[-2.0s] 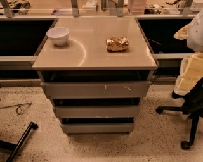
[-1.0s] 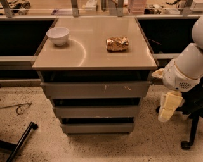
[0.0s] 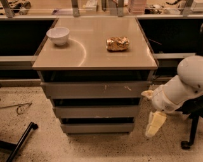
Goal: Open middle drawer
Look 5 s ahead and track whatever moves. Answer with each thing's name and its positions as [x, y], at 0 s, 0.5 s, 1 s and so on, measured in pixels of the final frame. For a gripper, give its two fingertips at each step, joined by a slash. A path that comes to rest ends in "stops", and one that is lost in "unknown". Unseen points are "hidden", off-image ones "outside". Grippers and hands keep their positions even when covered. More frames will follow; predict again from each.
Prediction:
robot gripper: [142, 94]/[149, 135] [136, 101]/[143, 140] [134, 103]/[140, 142] [126, 109]/[133, 148] [123, 112]/[130, 149] [123, 112]/[128, 151] [120, 113]/[122, 151] [119, 112]/[121, 151] [115, 108]/[116, 145] [111, 104]/[112, 138] [110, 102]/[110, 132]

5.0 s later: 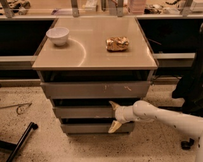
gray cabinet drawer: [96, 109] [96, 109] [96, 109] [96, 111] [96, 114] [96, 114] [96, 116] [96, 118] [96, 119] stops
robot gripper: [110, 102]/[110, 132] [108, 102]/[108, 132] [107, 104]/[108, 134] [108, 107]/[109, 138] [110, 113]/[113, 144] [110, 113]/[112, 145] [109, 116]/[113, 150] [110, 119]/[114, 153] [110, 121]/[114, 155] [110, 122]/[114, 156] [109, 122]/[114, 157]

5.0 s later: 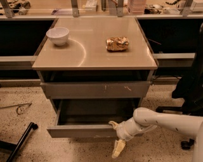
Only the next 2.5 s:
gray cabinet drawer: [96, 120] [96, 122] [96, 123] [96, 124] [95, 126] [95, 128]
robot gripper: [109, 122]/[114, 157] [112, 128]/[115, 161] [112, 128]/[115, 161] [113, 130]/[116, 161] [114, 133]/[117, 161] [115, 136]/[119, 161]

